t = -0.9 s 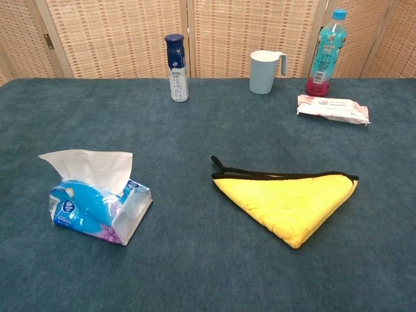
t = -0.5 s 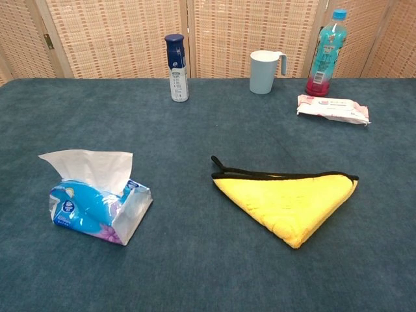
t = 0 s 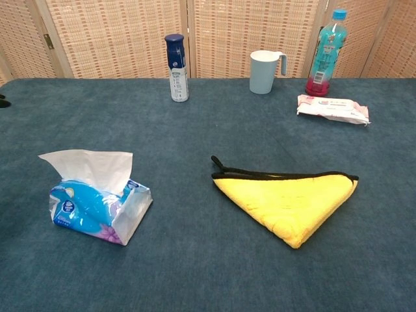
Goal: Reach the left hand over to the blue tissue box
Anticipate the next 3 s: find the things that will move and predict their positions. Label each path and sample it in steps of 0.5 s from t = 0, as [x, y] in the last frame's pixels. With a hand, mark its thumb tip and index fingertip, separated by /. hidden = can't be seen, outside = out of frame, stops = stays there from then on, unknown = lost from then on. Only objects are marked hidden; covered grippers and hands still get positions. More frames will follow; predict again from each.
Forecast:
white tissue sheet: [92, 170] [92, 170] [90, 170] [86, 167] [79, 146] [51, 60] [18, 127]
blue tissue pack: [100, 210] [100, 210] [100, 210] [95, 214] [92, 216] stops
left robot hand: [0, 159]/[10, 104] [39, 173]/[67, 120] [69, 178]/[97, 138] [74, 158]/[88, 144] [65, 109]/[81, 102] [24, 0]/[39, 0] outside

